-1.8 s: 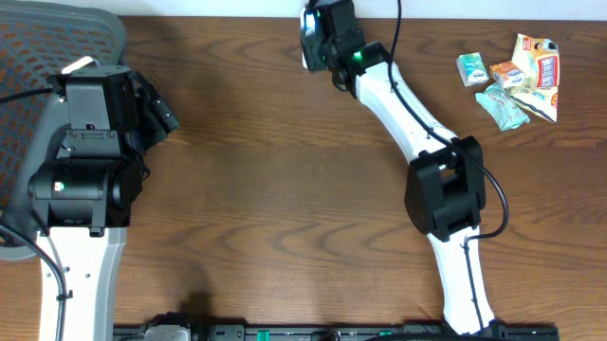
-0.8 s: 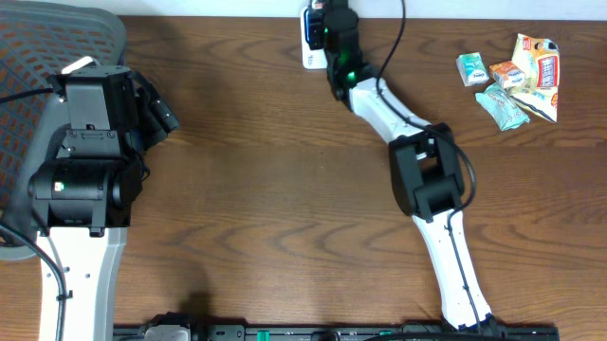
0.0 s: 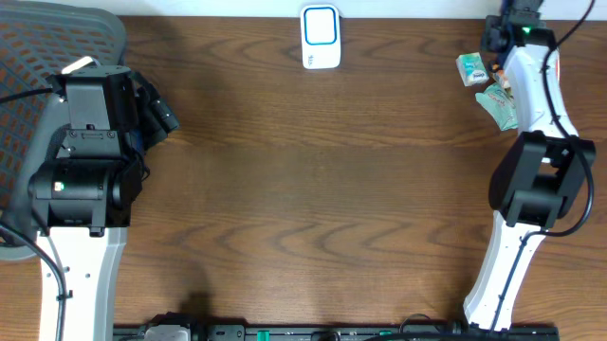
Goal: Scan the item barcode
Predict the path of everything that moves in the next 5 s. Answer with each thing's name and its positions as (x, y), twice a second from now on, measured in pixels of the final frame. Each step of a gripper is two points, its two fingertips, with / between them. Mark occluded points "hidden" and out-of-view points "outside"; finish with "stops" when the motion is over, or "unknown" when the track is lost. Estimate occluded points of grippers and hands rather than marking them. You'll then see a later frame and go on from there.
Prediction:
small dark green box with round white label: (494, 36) (493, 53) hidden hidden (494, 54) stops
robot's right gripper: (497, 30)/(530, 34) (475, 28)/(524, 32) (390, 36)/(455, 28) (410, 72)/(479, 70) (413, 142)/(472, 141) (409, 165)/(465, 164) (409, 166)/(465, 166) (409, 167)/(465, 166) (425, 172)/(480, 174) (445, 188)/(498, 194) (448, 184)/(499, 188)

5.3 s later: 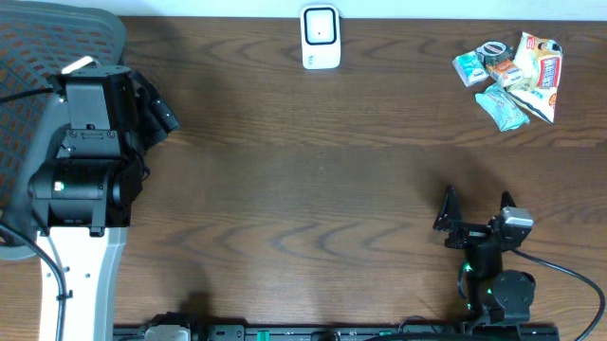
robot's left gripper: (93, 127)/(148, 100) (93, 127)/(148, 100) (93, 127)/(148, 100) (93, 127)/(148, 100) (93, 127)/(148, 100) (93, 127)/(148, 100) (93, 127)/(148, 100) (92, 127)/(148, 100) (89, 157)/(147, 130) (116, 158)/(171, 136) (163, 151)/(217, 153)
robot's right gripper: (451, 186)/(501, 191) (442, 192)/(494, 192) stops

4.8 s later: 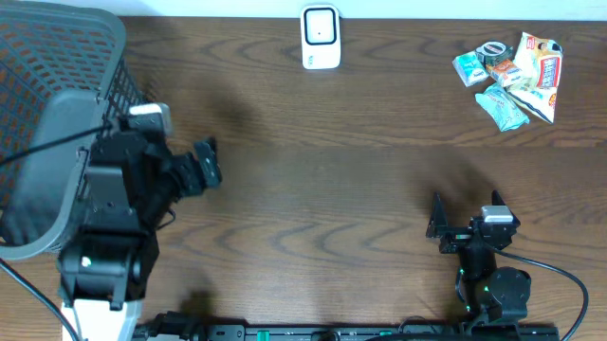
robot's left gripper: (157, 143)/(212, 141) (168, 167)/(220, 170) (175, 198)/(224, 201) (172, 196)/(220, 199) (167, 191)/(216, 193) (166, 191)/(216, 194) (163, 192)/(214, 194) stops

